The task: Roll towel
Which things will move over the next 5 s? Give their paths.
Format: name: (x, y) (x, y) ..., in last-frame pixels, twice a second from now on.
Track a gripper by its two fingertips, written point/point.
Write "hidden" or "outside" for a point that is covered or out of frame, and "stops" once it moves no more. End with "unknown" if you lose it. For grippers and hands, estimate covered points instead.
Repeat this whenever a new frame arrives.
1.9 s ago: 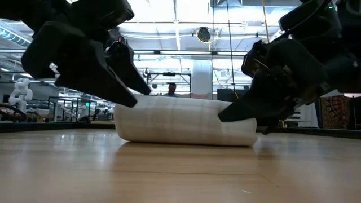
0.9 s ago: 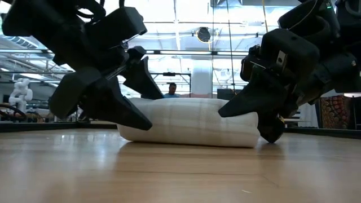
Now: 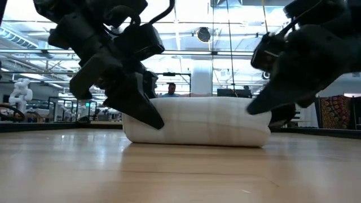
robot's left gripper: (161, 126)/(155, 131) (161, 132)/(157, 131) (157, 133)/(154, 126) (157, 133)/(154, 125) (160, 126)/(157, 114) (171, 75)/(168, 63) (178, 86)/(176, 88) (182, 94)/(180, 96) (178, 100)/(176, 100) (178, 102)/(177, 101) (177, 105)/(176, 104)
robot's right gripper: (250, 114)/(242, 129) (277, 88)/(257, 90) (251, 111)/(241, 98) (230, 119)/(227, 112) (226, 122)/(225, 122) (226, 123)/(228, 128) (227, 126)/(231, 134) (229, 127)/(232, 137) (226, 116)/(231, 133) (259, 95)/(254, 114) (281, 95)/(267, 92)

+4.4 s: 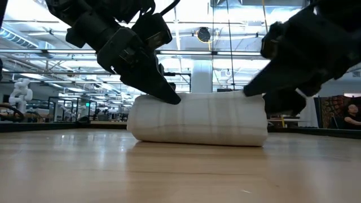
cream plaid towel: (198, 119) (198, 118) (198, 118) (197, 117) (195, 118) (196, 119) (198, 119) (201, 119) (203, 118) stops
robot's left gripper: (178, 101)/(177, 101) (178, 104)/(177, 103) (177, 106)/(176, 104) (177, 106)/(176, 104) (177, 104)/(176, 102) (178, 89)/(173, 83) (173, 79)/(163, 89) (177, 108)/(171, 117) (177, 115)/(172, 117) stops
robot's right gripper: (244, 95)/(244, 116) (287, 93)/(270, 93) (246, 111)/(245, 94) (229, 120)/(230, 103) (223, 120)/(225, 117) (225, 123)/(228, 125) (224, 121)/(230, 129) (224, 122)/(230, 129) (230, 106)/(233, 116) (285, 101)/(268, 104) (245, 55)/(252, 73)

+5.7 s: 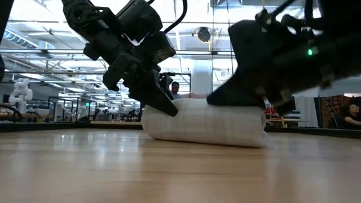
robot's left gripper: (177, 114)/(172, 115) (172, 95)/(167, 94) (177, 108)/(173, 109) (176, 117)/(173, 117) (176, 117)/(174, 116) (177, 117)/(174, 116) (176, 117)/(173, 117) (176, 117)/(173, 117) (178, 91)/(175, 89) (172, 110)/(167, 109) (173, 100)/(168, 97)
robot's right gripper: (210, 102)/(210, 103) (214, 120)/(214, 120) (215, 123)/(215, 123) (226, 71)/(226, 71) (260, 96)/(261, 82) (220, 112)/(236, 110) (224, 67)/(239, 72) (229, 110)/(231, 110) (233, 128)/(234, 128) stops

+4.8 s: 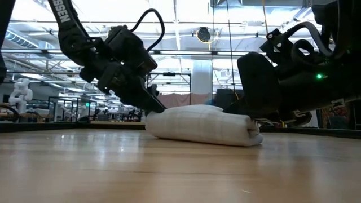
cream plaid towel: (204, 125) (204, 125) (207, 123) (235, 108) (230, 120) (238, 120) stops
robot's left gripper: (166, 112)/(161, 111) (169, 109)/(165, 108) (168, 111)/(165, 109) (173, 89)/(170, 86) (184, 88)/(182, 86) (186, 73)/(185, 70) (181, 82)/(181, 78) (166, 101)/(168, 93) (167, 95)/(170, 86) (166, 89)/(169, 74) (164, 97)/(173, 80)
robot's right gripper: (233, 128)/(233, 128) (233, 128)/(233, 128) (231, 108)/(231, 108) (240, 71)/(240, 71) (252, 130)/(252, 130) (263, 91)/(267, 93) (303, 77)/(300, 82) (304, 103)/(305, 108) (292, 101)/(295, 108) (292, 101)/(296, 112) (283, 114)/(291, 126)

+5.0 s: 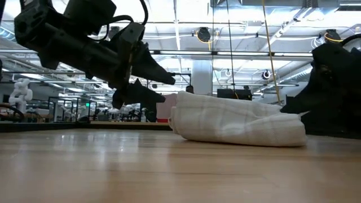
cream plaid towel: (236, 120) (237, 121) (244, 123) (245, 123) (239, 122) (232, 121) (226, 120) stops
robot's left gripper: (164, 97)/(173, 80) (171, 98)/(178, 83) (187, 69)/(189, 49) (224, 60)/(224, 55) (226, 114)/(223, 111) (214, 118)/(209, 108) (194, 63)/(200, 52) (157, 38)/(171, 10) (142, 89)/(160, 59) (145, 126)/(162, 113) (152, 126)/(168, 115)
robot's right gripper: (283, 114)/(291, 126) (290, 121)/(291, 131) (351, 133)/(334, 144) (339, 125)/(330, 130) (315, 153)/(313, 153) (292, 145)/(291, 143) (301, 111)/(300, 112) (280, 91)/(278, 97) (268, 87)/(263, 97) (260, 81)/(249, 91) (256, 98)/(238, 110)

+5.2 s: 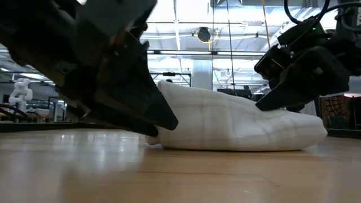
cream plaid towel: (229, 119) (224, 115) (229, 110) (247, 109) (259, 112) (265, 109) (267, 109) (269, 111) (271, 111) (271, 110) (261, 108)
robot's left gripper: (159, 129)/(174, 122) (158, 131)/(171, 130) (114, 98)/(123, 101) (122, 121)/(132, 121) (134, 114)/(139, 95) (143, 121)/(158, 81) (180, 106)/(195, 64) (185, 102)/(185, 100) (181, 102)/(182, 101) (179, 106)/(179, 105) (182, 81)/(182, 79)
robot's right gripper: (257, 108)/(240, 120) (244, 115)/(243, 116) (243, 90)/(242, 91) (257, 68)/(257, 69) (283, 83)/(283, 84) (282, 77)/(281, 78) (282, 79)/(282, 79) (288, 78)/(285, 81) outside/(350, 64) outside (339, 157)/(338, 156)

